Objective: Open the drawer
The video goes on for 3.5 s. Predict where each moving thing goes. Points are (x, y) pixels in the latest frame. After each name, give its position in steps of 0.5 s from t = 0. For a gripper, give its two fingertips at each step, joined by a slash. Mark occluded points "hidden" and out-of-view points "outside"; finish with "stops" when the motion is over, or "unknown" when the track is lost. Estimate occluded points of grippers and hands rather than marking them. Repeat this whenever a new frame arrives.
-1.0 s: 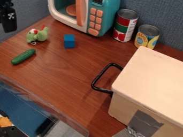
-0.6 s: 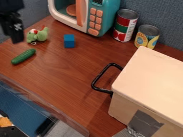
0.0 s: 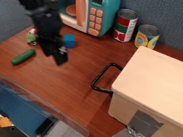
red-fronted wooden drawer with black handle: (144, 94) (144, 94) (144, 94) (144, 94) (144, 94) (127, 85) (111, 78) (105, 75)
black robot gripper: (47, 55)/(62, 64) (70, 69)/(87, 78) (85, 76)/(102, 86) (89, 80)/(101, 87) (94, 84)/(99, 86) (78, 75)/(82, 78) (62, 69)/(67, 72) (57, 66)/(62, 69)

